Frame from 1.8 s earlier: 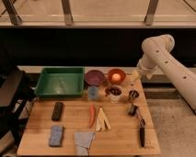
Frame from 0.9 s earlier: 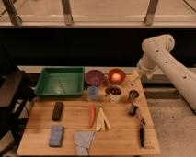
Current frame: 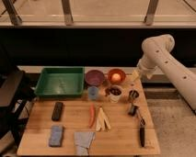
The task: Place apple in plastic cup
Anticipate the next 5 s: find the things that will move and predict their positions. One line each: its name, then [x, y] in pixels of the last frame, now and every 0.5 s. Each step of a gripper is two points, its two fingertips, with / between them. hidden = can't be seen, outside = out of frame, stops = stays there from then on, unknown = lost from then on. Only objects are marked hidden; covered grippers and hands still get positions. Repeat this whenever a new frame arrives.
robot's right gripper: [133, 82]/[150, 77] [133, 82]/[150, 77] [129, 79]/[145, 74] [115, 73]/[128, 69] [114, 73]/[128, 68] [113, 74]/[126, 69] [114, 72]/[126, 68] [113, 72]/[126, 68] [111, 74]/[123, 70] [111, 76]/[123, 72] [113, 75]/[125, 73]

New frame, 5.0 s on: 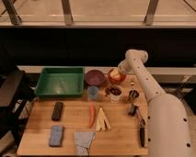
red-orange apple: [116, 77] [116, 76] [116, 75] [114, 74] [109, 72] [103, 69] [101, 69] [99, 74] [91, 81] [90, 85] [91, 89]
robot's right gripper: [113, 75]/[125, 73] [112, 76]/[124, 74] [114, 77]/[120, 76] [118, 71]/[119, 71] [114, 65]/[115, 64] [103, 65]/[103, 65] [103, 65]/[104, 65] [100, 69]/[101, 69] [92, 76]/[93, 76] [86, 83]/[95, 78] [85, 87]/[98, 79]

